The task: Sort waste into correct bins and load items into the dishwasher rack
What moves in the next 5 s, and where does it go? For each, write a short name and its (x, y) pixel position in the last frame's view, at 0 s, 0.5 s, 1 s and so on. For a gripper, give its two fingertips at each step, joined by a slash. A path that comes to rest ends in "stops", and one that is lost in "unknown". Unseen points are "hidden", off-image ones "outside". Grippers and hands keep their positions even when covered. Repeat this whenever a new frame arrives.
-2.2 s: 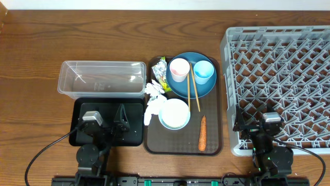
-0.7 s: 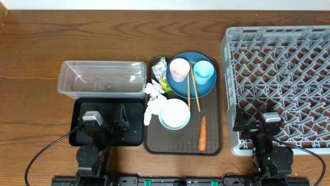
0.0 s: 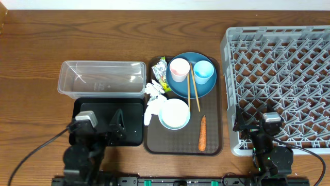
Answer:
robot's left gripper: (95, 113)/(120, 110) (90, 117)/(119, 111) (109, 119)/(137, 117) (114, 116)/(142, 116) (118, 115)/(145, 114) (123, 115)/(148, 113) (127, 110)/(150, 109) (134, 112)/(156, 113) (130, 117)/(152, 119) (134, 116)/(151, 116) (143, 103)/(157, 103)

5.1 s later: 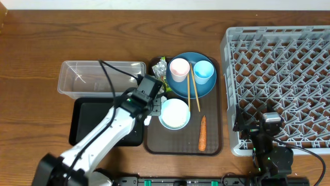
large white napkin: (154, 108) (154, 108) (153, 108) (138, 93) (121, 76) hidden hidden (114, 84) stops
robot's left gripper: (145, 104)/(157, 104) (149, 103)/(155, 103) (149, 103)/(150, 103) (137, 88)/(138, 88) (111, 82)/(112, 81) (104, 72)/(105, 72) (98, 76)/(111, 71) (114, 75)/(130, 71) (150, 86)/(162, 87) (152, 88)/(165, 88) (152, 90)/(164, 90)

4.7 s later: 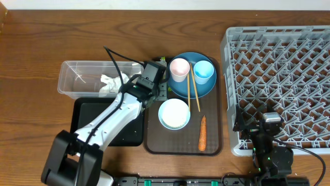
robot's left gripper: (153, 88)/(165, 88) (152, 91)/(163, 91) (156, 92)/(157, 92) (155, 84)/(155, 84) (130, 76)/(131, 76) (117, 77)/(118, 77) (113, 79)/(129, 75) (125, 92)/(141, 90) (130, 77)/(146, 75) (147, 65)/(162, 64) (157, 61)/(171, 60)

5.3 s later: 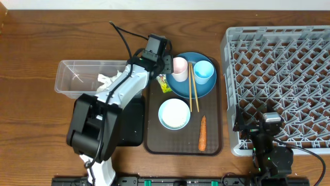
robot's left gripper: (157, 62)/(171, 62) (160, 65)/(169, 65) (158, 59)/(169, 59) (154, 62)/(166, 62) (150, 74)/(161, 73) (144, 75)/(154, 74) (142, 79)/(153, 78) (145, 79)/(158, 79) (145, 76)/(158, 76) (152, 77)/(164, 77) (150, 78)/(162, 78)

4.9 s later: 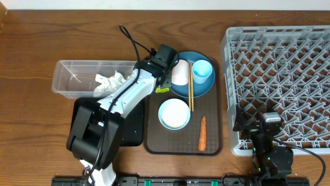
yellow-green foil wrapper: (160, 76) (160, 76) (160, 76) (160, 76) (155, 74) (142, 68) (119, 72) (97, 76) (84, 80) stops
robot's left gripper: (152, 78)/(164, 78) (148, 77)/(159, 76) (150, 78)/(161, 77) (155, 80)/(157, 80) (156, 72)/(156, 72) (136, 65)/(137, 65) (102, 69)/(103, 69) (100, 75)/(110, 70) (104, 79)/(121, 71) (153, 85)/(172, 86) (163, 80)/(180, 77)

